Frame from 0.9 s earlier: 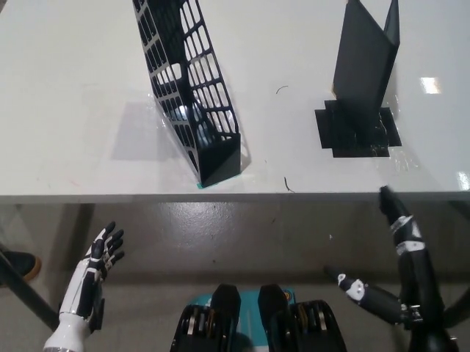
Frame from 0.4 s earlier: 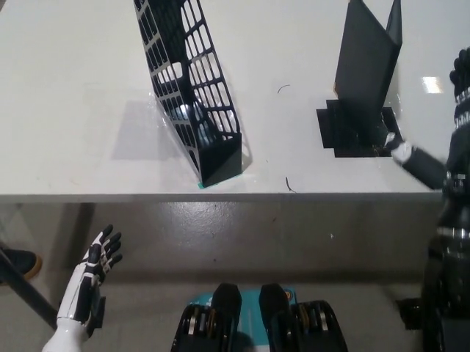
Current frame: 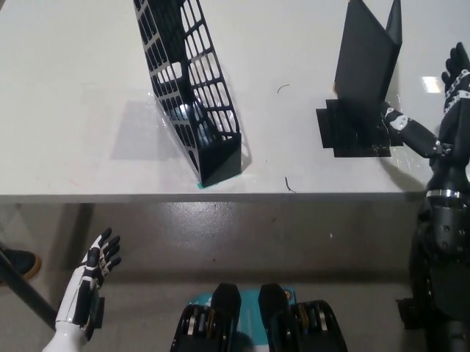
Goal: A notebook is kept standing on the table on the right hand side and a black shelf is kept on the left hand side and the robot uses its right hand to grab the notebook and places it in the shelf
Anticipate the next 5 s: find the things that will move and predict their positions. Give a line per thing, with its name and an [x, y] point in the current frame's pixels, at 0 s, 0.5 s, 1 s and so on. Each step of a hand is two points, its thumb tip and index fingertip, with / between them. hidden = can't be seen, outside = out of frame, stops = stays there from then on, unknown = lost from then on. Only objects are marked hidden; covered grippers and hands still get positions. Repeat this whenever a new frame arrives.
black notebook: [366, 67] [366, 67] [357, 59] [358, 65] [357, 44] [356, 24] [314, 0] hidden [231, 0] [224, 0] [213, 0]
right robot hand, black: [381, 103]/[460, 43] [352, 91]/[419, 45] [341, 29]/[374, 2] [366, 29]/[393, 21] [376, 6]/[405, 5] [377, 0]/[411, 0] [334, 0]/[367, 0] outside outside outside outside

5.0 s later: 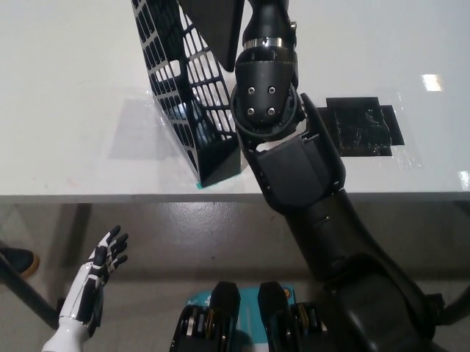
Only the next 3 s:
black notebook: [213, 0] [204, 28] [194, 65] [184, 73] stops
right robot hand, black: outside [205, 1]/[231, 0] [183, 5]/[219, 0] [154, 11]/[226, 0] [232, 4]/[312, 0] [297, 79]/[385, 35] [325, 198]/[416, 87]

